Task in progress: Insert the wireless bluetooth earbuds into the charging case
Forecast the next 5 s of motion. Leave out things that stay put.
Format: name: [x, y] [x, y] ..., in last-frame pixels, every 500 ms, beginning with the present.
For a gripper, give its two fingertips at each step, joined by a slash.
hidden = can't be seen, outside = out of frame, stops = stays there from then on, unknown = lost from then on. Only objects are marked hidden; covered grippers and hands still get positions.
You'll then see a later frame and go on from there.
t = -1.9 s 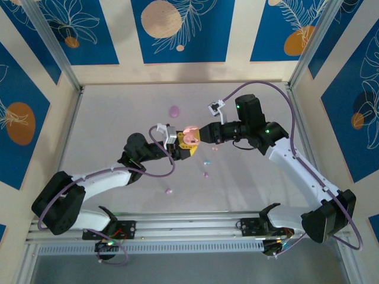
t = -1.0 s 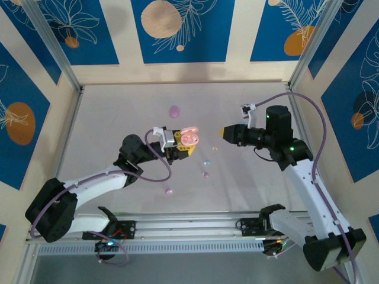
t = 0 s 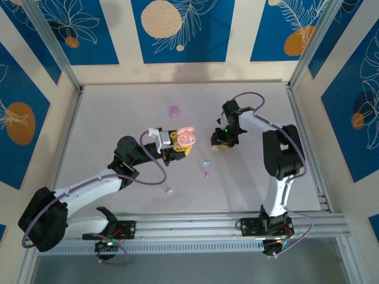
pink earbud: [215, 149] [215, 149] [219, 149] [221, 147] [221, 144] [221, 144] [221, 144] [220, 142] [215, 137] [210, 133] [203, 136]
robot's right gripper: [214, 145]/[221, 146] [212, 149]/[220, 149] [217, 150]/[224, 149] [223, 148]/[229, 146] [224, 139]/[230, 139] [219, 138]/[225, 138] [218, 142]/[223, 142] [219, 143]/[223, 143] [214, 142]/[216, 143] [210, 129]/[210, 130] [204, 130]/[204, 132]

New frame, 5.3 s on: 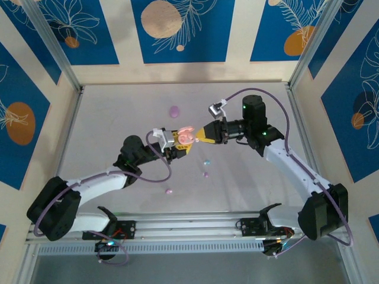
pink charging case: [186, 135] [188, 136] [188, 135] [189, 135] [190, 134] [190, 134] [191, 134] [191, 134] [191, 134] [192, 136] [194, 138]
pink earbud: [197, 139] [187, 138] [187, 138] [187, 138] hidden hidden hidden hidden [188, 137] [188, 138] hidden
robot's left gripper: [188, 136]/[191, 143] [191, 137]/[194, 144] [192, 136]/[195, 143] [192, 135]/[195, 142] [192, 135]/[195, 142] [193, 135]/[196, 142] [193, 135]/[196, 142] [193, 135]/[196, 142] [193, 134]/[196, 142] [195, 138]/[198, 145] [197, 138]/[199, 146]
robot's right gripper: [196, 135]/[197, 136] [187, 139]/[188, 140] [186, 137]/[188, 138] [185, 136]/[187, 136] [183, 135]/[186, 135] [185, 136]/[188, 135] [184, 136]/[189, 135] [184, 136]/[191, 134] [189, 134]/[196, 131] [197, 112]/[206, 112] [194, 132]/[201, 132]

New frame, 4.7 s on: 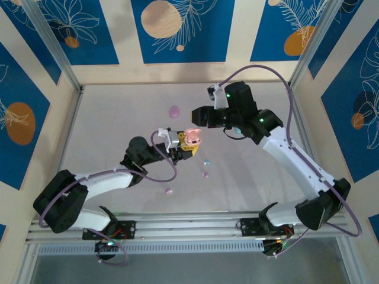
pink charging case: [192, 137] [195, 139] [195, 138] [200, 137] [206, 136] [207, 138] stops
robot's left gripper: [196, 138]/[198, 145] [197, 138]/[200, 145] [199, 137]/[201, 144] [200, 137]/[202, 145] [187, 128]/[196, 145] [167, 127]/[181, 138] stops
robot's right gripper: [191, 116]/[199, 116] [198, 137]/[204, 137] [195, 139]/[197, 142] [197, 139]/[197, 141] [205, 132]/[206, 135] [205, 139]/[208, 142] [205, 139]/[213, 143] [224, 123]/[235, 126] [237, 122]/[248, 126] [236, 127]/[246, 130] [239, 128]/[248, 129]

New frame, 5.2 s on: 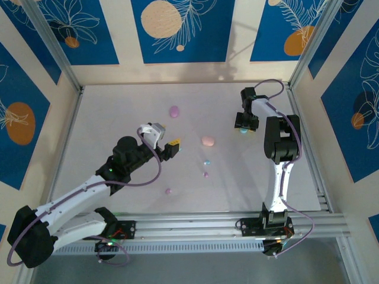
blue charging case: [243, 128] [230, 133] [218, 138] [206, 143] [205, 141] [205, 140] [206, 137] [207, 134] [207, 131] [208, 130] [205, 137]
robot's left gripper: [165, 127]/[179, 138] [165, 128]/[178, 138] [172, 119]/[183, 123] [188, 132]/[196, 133] [200, 135]/[206, 135] [203, 138]/[205, 138] [201, 135]/[202, 134] [203, 129]/[205, 128] [203, 128]/[204, 127] [194, 131]/[198, 137] [198, 134]/[201, 146]
robot's right gripper: [239, 128]/[249, 129] [237, 127]/[244, 129] [210, 128]/[216, 123] [203, 149]/[206, 140] [201, 145]/[204, 136] [200, 145]/[204, 136] [207, 145]/[213, 134] [207, 142]/[213, 129] [206, 136]/[210, 128] [209, 136]/[210, 128] [208, 143]/[208, 136]

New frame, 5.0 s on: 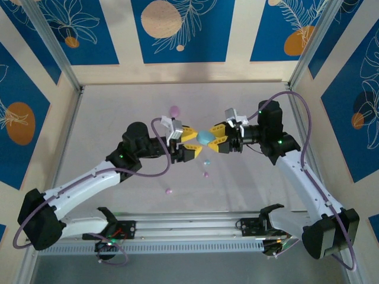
blue charging case: [205, 137] [204, 138] [204, 138] [204, 138] [204, 137] [204, 137] [202, 137] [202, 136] [203, 135] [196, 137] [183, 135]
robot's left gripper: [198, 134]/[201, 146] [201, 134]/[204, 145] [203, 136]/[204, 145] [203, 137]/[204, 144] [202, 138]/[203, 145] [202, 140]/[203, 147] [203, 137]/[205, 148] [204, 139]/[206, 147] [204, 139]/[206, 146] [198, 140]/[200, 147] [184, 137]/[188, 143]
robot's right gripper: [208, 143]/[208, 136] [207, 144]/[206, 137] [206, 144]/[205, 136] [207, 144]/[206, 135] [206, 137]/[207, 128] [205, 134]/[205, 131] [203, 133]/[204, 131] [203, 131]/[204, 129] [203, 137]/[206, 126] [217, 121]/[226, 112] [221, 146]/[227, 149]

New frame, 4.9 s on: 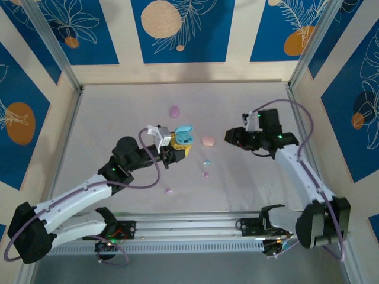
robot's right gripper: [224, 137]/[230, 140] [206, 160]/[214, 164] [201, 162]/[209, 166] [202, 157]/[208, 161] [202, 157]/[208, 159] stops

